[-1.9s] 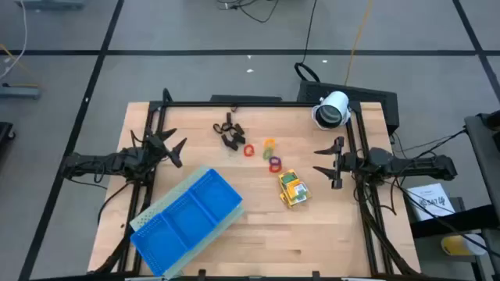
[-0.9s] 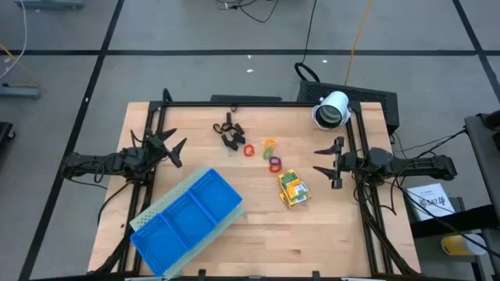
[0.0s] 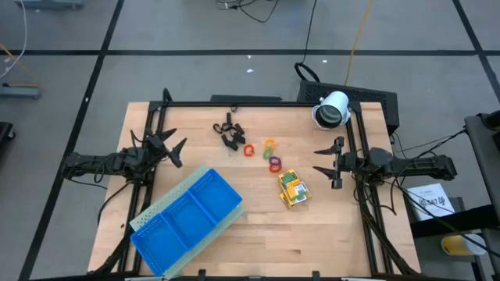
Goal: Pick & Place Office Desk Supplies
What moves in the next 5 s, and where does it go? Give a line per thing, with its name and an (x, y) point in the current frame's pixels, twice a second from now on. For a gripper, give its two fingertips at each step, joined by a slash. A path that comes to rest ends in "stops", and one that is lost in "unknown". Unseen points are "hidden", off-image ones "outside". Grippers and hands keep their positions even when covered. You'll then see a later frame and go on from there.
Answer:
robot's right gripper: (311, 170)/(312, 157) (311, 170)/(312, 157) (311, 170)/(312, 157) (312, 168)/(313, 156) (314, 165)/(313, 156) (306, 183)/(308, 178) (308, 192)/(311, 187) (305, 193)/(309, 189) (304, 193)/(308, 189) (305, 192)/(307, 190) (303, 191)/(303, 190)

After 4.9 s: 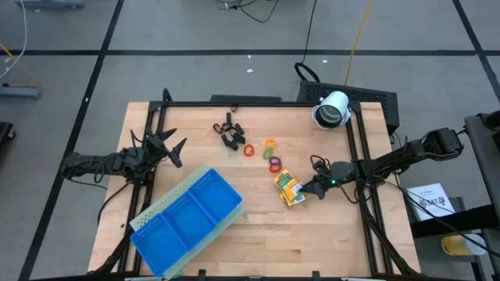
yellow and green packet: (290, 185) (288, 181) (287, 177) (285, 173) (283, 156) (284, 148) (281, 148) (273, 154) (267, 162) stops
robot's left gripper: (178, 129)/(187, 139) (178, 129)/(187, 138) (178, 129)/(187, 138) (175, 125)/(185, 136) (185, 136)/(192, 150) (160, 149)/(156, 167) (190, 136)/(189, 147) (237, 150)/(235, 164) (264, 155)/(264, 169) (265, 155)/(265, 169) (265, 157)/(265, 158)
robot's right gripper: (304, 191)/(304, 190) (300, 188)/(300, 187) (299, 183)/(298, 182) (294, 173)/(293, 171) (293, 158)/(293, 157) (293, 154)/(293, 153) (293, 154)/(293, 153) (278, 163)/(278, 162) stops

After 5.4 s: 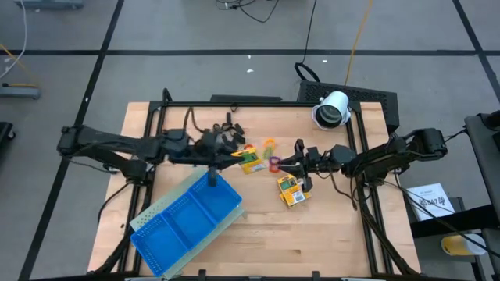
yellow and green packet: (248, 160) (195, 196) (174, 227) (164, 237) (162, 236) (161, 238) (162, 240) (161, 244) (164, 242) (165, 240) (160, 246)
robot's left gripper: (242, 156)/(242, 158) (189, 195)/(188, 197) (169, 230)/(168, 232) (158, 232)/(157, 234) (160, 233)/(159, 237) (156, 238)/(154, 242) (160, 238)/(158, 242) (160, 241)/(157, 245) (164, 235)/(163, 239) (168, 230)/(165, 240) (162, 241)/(154, 255)
robot's right gripper: (278, 167)/(277, 163) (286, 164)/(285, 161) stops

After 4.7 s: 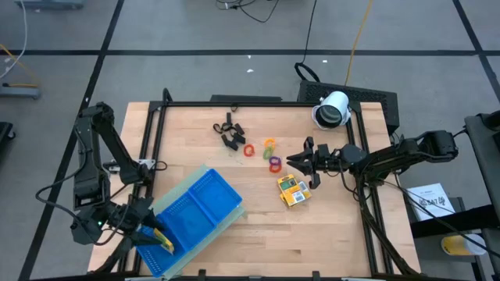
yellow and green packet: (163, 241) (158, 249) stops
robot's left gripper: (167, 233)/(161, 245) (160, 242)/(152, 255) (169, 228)/(165, 241) (179, 242)/(172, 253) (182, 259)/(180, 267) (179, 256)/(170, 267) (187, 234)/(178, 251) (182, 247)/(175, 262) (153, 257)/(155, 271) (158, 251)/(162, 264) (166, 246)/(170, 259)

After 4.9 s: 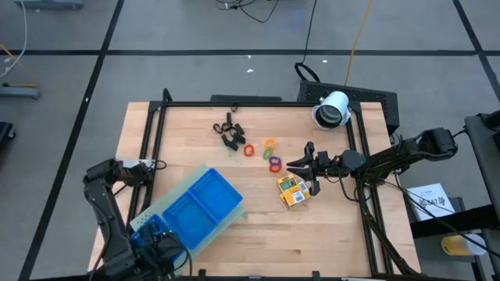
robot's left gripper: (166, 246)/(170, 259) (162, 251)/(166, 264) (150, 258)/(156, 270) (169, 246)/(171, 260) (169, 243)/(171, 252) (154, 250)/(155, 251) (161, 242)/(162, 245) (156, 244)/(157, 245) (153, 244)/(153, 245) (145, 248)/(145, 248) (139, 242)/(140, 243)

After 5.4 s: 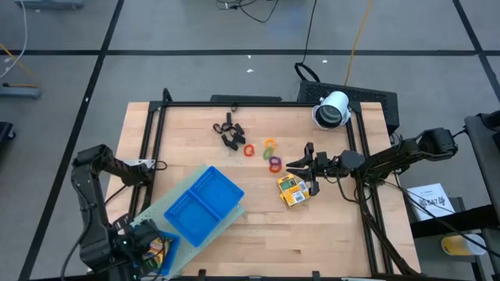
yellow and green packet: (151, 251) (157, 250) (161, 250) (163, 249) stops
blue plastic basket: (151, 251) (157, 248) (159, 247) (160, 245) stops
robot's left gripper: (146, 240)/(146, 240) (156, 235)/(156, 235) (165, 230)/(165, 231) (171, 226)/(172, 226) (171, 229)/(171, 230) (172, 219)/(173, 222) (202, 221)/(204, 232) (214, 243)/(212, 251) (195, 206)/(192, 212) (180, 179)/(177, 185) (184, 183)/(182, 189)
robot's right gripper: (286, 169)/(286, 166) (286, 169)/(286, 166) (286, 169)/(286, 166) (286, 169)/(286, 166) (286, 169)/(286, 166) (285, 172)/(285, 168) (279, 182)/(281, 168) (280, 188)/(280, 176) (280, 190)/(280, 179) (283, 175)/(285, 166) (287, 185)/(288, 176)

